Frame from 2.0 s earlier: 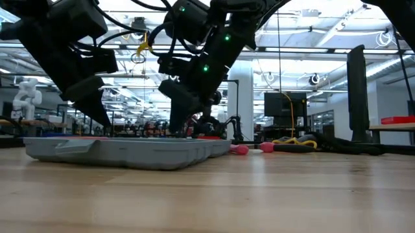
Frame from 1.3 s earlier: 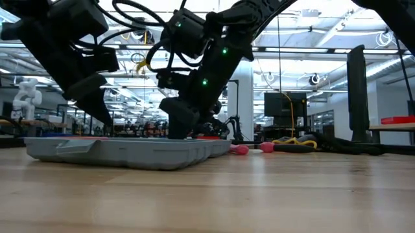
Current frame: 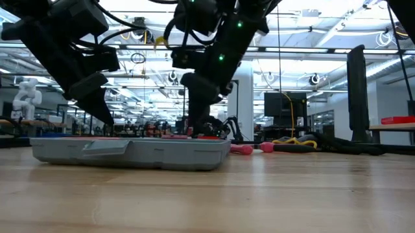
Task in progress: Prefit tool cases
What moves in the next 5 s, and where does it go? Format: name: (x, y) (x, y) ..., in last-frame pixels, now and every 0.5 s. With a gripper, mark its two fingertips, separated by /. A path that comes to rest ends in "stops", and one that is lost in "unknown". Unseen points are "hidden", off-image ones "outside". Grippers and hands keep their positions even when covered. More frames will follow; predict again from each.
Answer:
gray plastic tool case: (131, 153) (131, 153) (127, 154) (123, 154) stops
pink screwdriver bit holder: (175, 137) (175, 137) (192, 119) (210, 102) (234, 111) (262, 138) (272, 149) (267, 150) (269, 154) stops
robot's left gripper: (111, 123)/(111, 123) (113, 122)/(113, 122) (113, 122)/(113, 122) (113, 122)/(113, 122) (124, 114)/(124, 114) stops
robot's right gripper: (189, 123)/(189, 123) (173, 137)/(178, 133) (167, 136)/(168, 135) (189, 112)/(190, 112) (264, 114)/(264, 113) (269, 149)/(270, 148) (271, 158)/(272, 156) (262, 152)/(263, 151) (263, 153)/(267, 149) (243, 102)/(248, 102) (204, 125)/(207, 124)

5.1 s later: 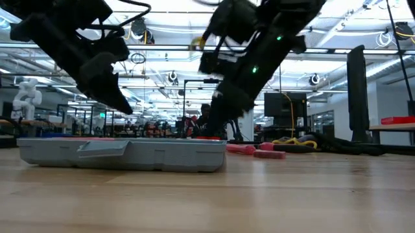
gray plastic tool case: (122, 154) (128, 153) (123, 154) (141, 154) (153, 154) (165, 155) (169, 155) (180, 155) (180, 155) (187, 155) (195, 155)
robot's left gripper: (131, 111)/(131, 111) (130, 141)/(130, 141) (130, 145)/(130, 145) (129, 146)/(129, 146) (128, 146)/(128, 146) (139, 113)/(139, 113) (144, 141)/(144, 141) (142, 158)/(142, 158) stops
robot's right gripper: (205, 137)/(208, 133) (209, 155)/(210, 148) (208, 145)/(208, 145) (209, 152)/(210, 150) (208, 145)/(208, 145) (205, 134)/(205, 134) (210, 136)/(210, 136) (211, 136)/(211, 136) (212, 146)/(213, 143) (220, 170)/(221, 166) (217, 154)/(217, 154)

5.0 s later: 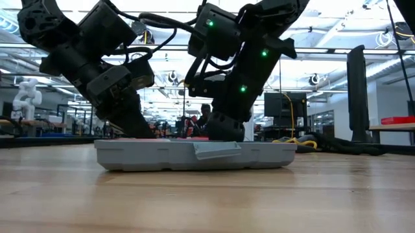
gray plastic tool case: (195, 155) (197, 155) (197, 155) (199, 155) (207, 155) (206, 155) (194, 154) (185, 154) (175, 154) stops
pink screwdriver bit holder: (200, 138) (201, 138) (201, 138) (201, 138) hidden hidden (169, 139) (165, 139) (154, 139) stops
robot's left gripper: (141, 158)/(141, 158) (141, 159)/(141, 159) (141, 159)/(141, 159) (141, 158)/(141, 158) (140, 159)/(140, 159) (140, 159)/(140, 159) (138, 160)/(138, 160) (140, 148)/(140, 148) (144, 87)/(144, 87) (124, 121)/(124, 121) (124, 149)/(124, 149)
robot's right gripper: (217, 154)/(217, 154) (217, 135)/(217, 135) (214, 134)/(214, 133) (215, 150)/(217, 144) (211, 145)/(212, 145) (208, 145)/(208, 143) (203, 143)/(205, 135) (196, 125)/(200, 119) (189, 115)/(194, 117) (167, 102)/(168, 103) (165, 107)/(176, 118)

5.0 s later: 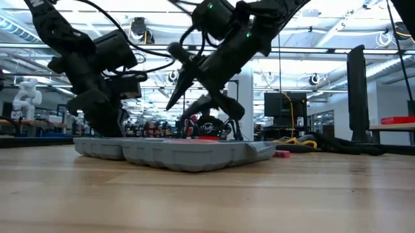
gray plastic tool case: (175, 154) (182, 155) (188, 156) (195, 156) (187, 155) (171, 155) (181, 155) (189, 154) (200, 153) (199, 153) (206, 152)
pink screwdriver bit holder: (154, 139) (153, 139) (149, 139) (152, 139) (145, 140) (136, 139) (147, 139) (148, 139) (145, 135) (150, 137) (155, 138)
robot's left gripper: (124, 149)/(124, 149) (125, 147)/(125, 147) (126, 143)/(126, 143) (129, 137)/(129, 137) (134, 132)/(134, 132) (133, 128)/(133, 128) (110, 138)/(110, 138) (126, 151)/(126, 151) (124, 151)/(124, 151) (124, 152)/(124, 152) (128, 149)/(128, 149)
robot's right gripper: (165, 107)/(176, 118) (163, 120)/(182, 135) (160, 123)/(180, 139) (161, 126)/(181, 142) (146, 129)/(163, 146) (140, 118)/(155, 135) (153, 128)/(169, 141) (152, 132)/(168, 145) (141, 115)/(155, 130) (151, 125)/(166, 139) (157, 130)/(171, 141)

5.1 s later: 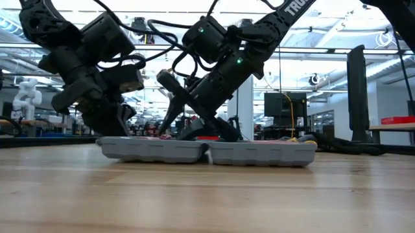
pink screwdriver bit holder: (156, 138) (154, 138) (168, 123) (267, 114) (303, 150) (308, 155) stops
pink-handled tool with metal blade: (143, 138) (143, 138) (145, 139) (145, 139) (145, 139) (145, 139) (145, 139) (142, 139) (139, 139) (136, 138) (132, 138)
robot's left gripper: (130, 147)/(130, 147) (128, 149)/(128, 149) (125, 151)/(125, 151) (126, 132)/(126, 132) (135, 120)/(135, 120) (134, 127)/(134, 127) (123, 137)/(123, 137) (124, 151)/(124, 151) (129, 149)/(129, 149) stops
robot's right gripper: (158, 134)/(171, 144) (157, 133)/(158, 134) (149, 109)/(149, 109) (265, 111)/(265, 111) (314, 153)/(316, 154) (265, 88)/(271, 95) (171, 104)/(177, 108) (150, 128)/(161, 134) (133, 140)/(145, 149) (127, 135)/(134, 143) (122, 127)/(130, 139)

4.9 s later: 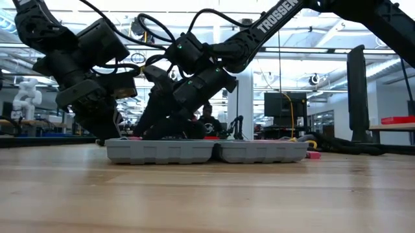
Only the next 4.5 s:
gray plastic tool case: (207, 151) (207, 151) (158, 157) (129, 159) (101, 160) (73, 162) stops
pink-handled tool with metal blade: (132, 138) (132, 138) (119, 138) (117, 136) (114, 134) (112, 132) (112, 132) (117, 132) hidden hidden
robot's left gripper: (128, 150)/(128, 150) (129, 149)/(129, 149) (131, 149)/(131, 149) (135, 147)/(135, 147) (144, 123)/(144, 123) (152, 75)/(152, 75) (148, 41)/(148, 41) stops
robot's right gripper: (123, 130)/(130, 139) (118, 120)/(130, 139) (115, 119)/(128, 140) (117, 115)/(130, 132) (117, 99)/(129, 116) (129, 105)/(138, 100) (119, 110)/(125, 111) (116, 126)/(121, 125) (118, 125)/(118, 125) (124, 128)/(127, 128)

